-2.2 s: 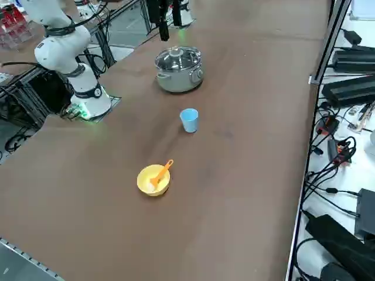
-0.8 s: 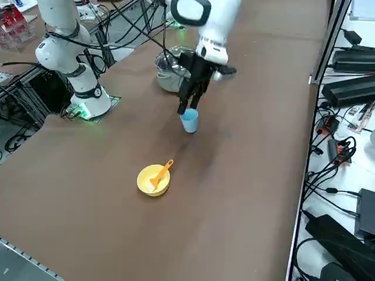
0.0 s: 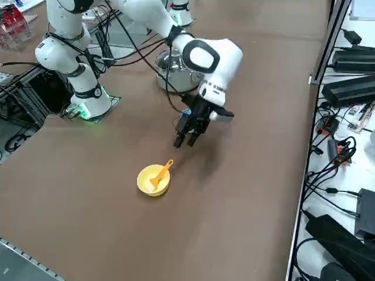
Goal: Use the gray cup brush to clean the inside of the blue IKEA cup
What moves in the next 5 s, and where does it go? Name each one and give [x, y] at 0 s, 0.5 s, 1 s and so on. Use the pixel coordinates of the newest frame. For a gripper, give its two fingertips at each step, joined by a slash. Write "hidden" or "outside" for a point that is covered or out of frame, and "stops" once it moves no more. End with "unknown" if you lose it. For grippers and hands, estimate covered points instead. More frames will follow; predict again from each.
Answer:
orange brush with white bristles: [159, 176] [159, 176] [159, 176] [159, 176] [159, 176] [159, 176] [162, 168] [170, 152] [177, 136] [185, 113] [191, 97]
gripper: [176, 146]/[190, 146] [168, 157]/[182, 157] [167, 162]/[181, 163] [164, 165]/[177, 167] [164, 166]/[175, 168] [164, 167]/[171, 169] [166, 167]/[167, 167] [172, 160]/[173, 160] [183, 121]/[184, 121] [195, 89]/[196, 89] [194, 88]/[194, 87]

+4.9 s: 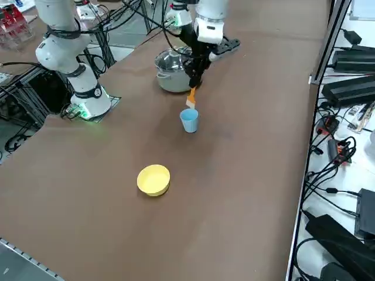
orange brush with white bristles: [192, 95] [191, 103] [190, 108] [188, 110] [187, 112] [190, 115] [192, 115] [190, 112] [188, 115] [187, 118] [192, 117]
gripper: [194, 86]/[194, 85] [193, 95]/[193, 95] [189, 98]/[190, 98] [187, 100]/[188, 100] [186, 103]/[186, 102] [190, 106]/[190, 106] [194, 106]/[194, 105] [191, 102]/[191, 102] [185, 106]/[186, 106] [185, 111]/[185, 111] [193, 110]/[194, 110]

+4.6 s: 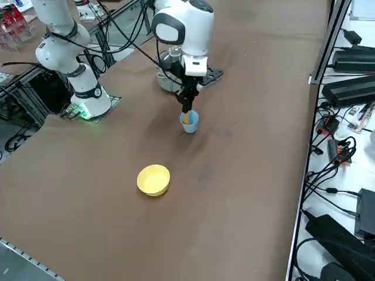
orange brush with white bristles: [186, 119] [194, 116] [195, 115] [193, 116] [192, 117] [190, 116] [187, 114] [190, 113] [193, 112] [197, 111] [196, 100]
gripper: [187, 111]/[187, 111] [195, 108]/[196, 108] [191, 104]/[192, 104] [185, 108]/[186, 108] [190, 108]/[191, 108] [196, 105]/[196, 105] [188, 103]/[189, 103] [185, 104]/[186, 104] [186, 108]/[186, 107] [199, 102]/[200, 102] [197, 89]/[198, 89]

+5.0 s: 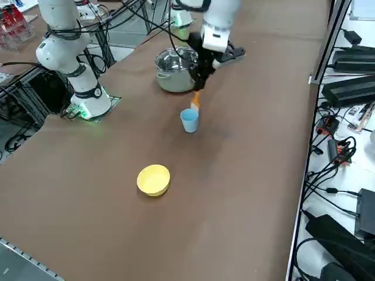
orange brush with white bristles: [196, 100] [174, 114] [165, 137] [156, 160] [154, 171] [155, 175] [158, 176] [161, 176] stops
gripper: [197, 89]/[198, 89] [177, 101]/[178, 100] [164, 139]/[164, 138] [159, 152]/[159, 152] [162, 158]/[162, 158] [159, 164]/[159, 164] [155, 170]/[159, 170] [159, 167]/[174, 166] [173, 158]/[189, 155] [190, 128]/[207, 122] [195, 85]/[210, 74]

